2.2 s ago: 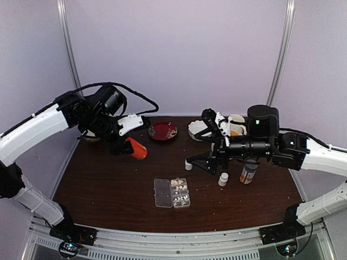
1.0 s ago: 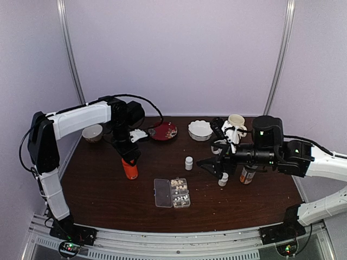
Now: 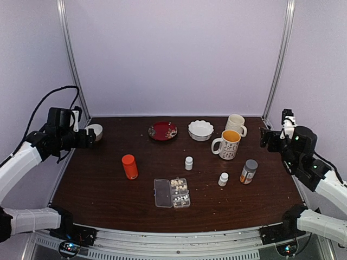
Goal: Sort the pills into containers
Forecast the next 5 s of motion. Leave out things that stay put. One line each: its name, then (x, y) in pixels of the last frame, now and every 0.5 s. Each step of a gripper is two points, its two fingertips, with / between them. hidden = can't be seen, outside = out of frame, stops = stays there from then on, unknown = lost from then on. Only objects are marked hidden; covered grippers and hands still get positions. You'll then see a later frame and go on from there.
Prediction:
clear plastic pill organizer: (172, 193) (172, 193) (172, 193) (172, 193) (172, 193) (172, 193) (173, 193) (175, 192) (181, 190) (188, 190) (191, 189)
robot's left gripper: (75, 136)/(95, 136) (64, 138)/(85, 136) (65, 137)/(85, 137) (74, 145)/(91, 139) (124, 196)/(131, 195) (139, 203)/(141, 202) (155, 205)/(155, 205) (162, 201)/(162, 201) (165, 194)/(174, 194) (167, 192)/(180, 193) (170, 190)/(184, 191)
robot's right gripper: (261, 129)/(282, 130) (264, 132)/(283, 134) (265, 137)/(283, 139) (255, 130)/(273, 130) (207, 178)/(224, 174) (190, 199)/(208, 194) (187, 199)/(204, 196) (182, 196)/(197, 195) (177, 193)/(191, 195) (187, 192)/(198, 195) (193, 185)/(205, 189)

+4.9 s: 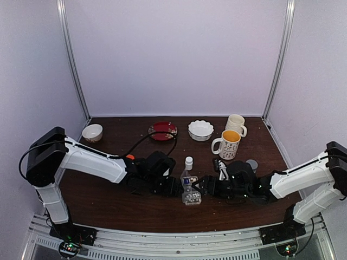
clear plastic pill organizer: (190, 190) (197, 186) (198, 186) (193, 190) (186, 197) stops
robot's left gripper: (169, 190)/(183, 191) (176, 188)/(191, 190) (175, 188)/(191, 190) (171, 189)/(185, 191) (173, 189)/(183, 190) (174, 189)/(183, 190) (173, 188)/(185, 190) (173, 189)/(184, 190) (174, 187)/(183, 188) (177, 186)/(185, 187) (177, 186)/(186, 187)
robot's right gripper: (193, 185)/(205, 189) (195, 186)/(210, 189) (201, 187)/(211, 187) (197, 190)/(201, 191) (190, 198)/(196, 198) (195, 191)/(201, 190) (197, 192)/(203, 192) (190, 197)/(195, 197) (188, 196)/(193, 196) (190, 195)/(195, 195) (188, 195)/(196, 195)

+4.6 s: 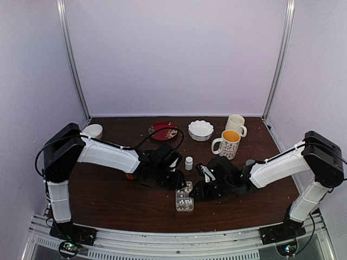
robot's left gripper: (177, 186)/(185, 187) (178, 187)/(187, 187) (178, 187)/(187, 188) (177, 186)/(187, 187) (173, 188)/(188, 190) (173, 190)/(187, 193) stops
robot's right gripper: (190, 195)/(194, 196) (191, 195)/(198, 195) (190, 196)/(195, 196) (190, 196)/(194, 196) (193, 191)/(201, 192) (195, 192)/(202, 192) (196, 195)/(202, 195) (197, 196)/(201, 197) (196, 195)/(198, 195) (194, 195)/(202, 197) (189, 194)/(197, 199)

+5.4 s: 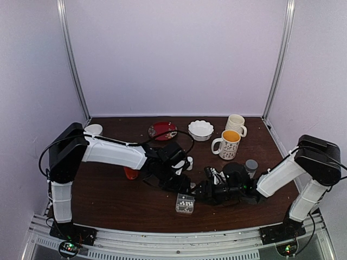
robot's left gripper: (178, 192)/(190, 194) (179, 192)/(190, 195) (178, 192)/(190, 196) (178, 192)/(190, 196) (178, 192)/(190, 196) (179, 192)/(190, 196) (179, 192)/(189, 195) (178, 192)/(190, 195) (168, 183)/(184, 188) (122, 144)/(145, 147) (70, 137)/(91, 138)
robot's right gripper: (188, 193)/(196, 198) (193, 194)/(198, 198) (194, 193)/(199, 196) (196, 197)/(200, 197) (196, 197)/(203, 196) (202, 196)/(202, 196) (195, 200)/(195, 200) (195, 200)/(195, 200) (210, 177)/(215, 176) (252, 141)/(273, 139) (279, 130)/(300, 133)

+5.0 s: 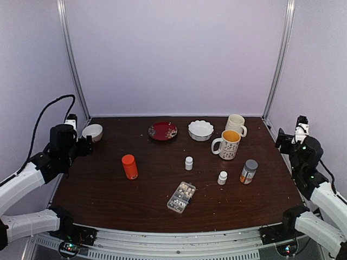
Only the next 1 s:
robot's right gripper: (279, 130)/(299, 133) (263, 141)/(281, 142) (261, 136)/(279, 137)

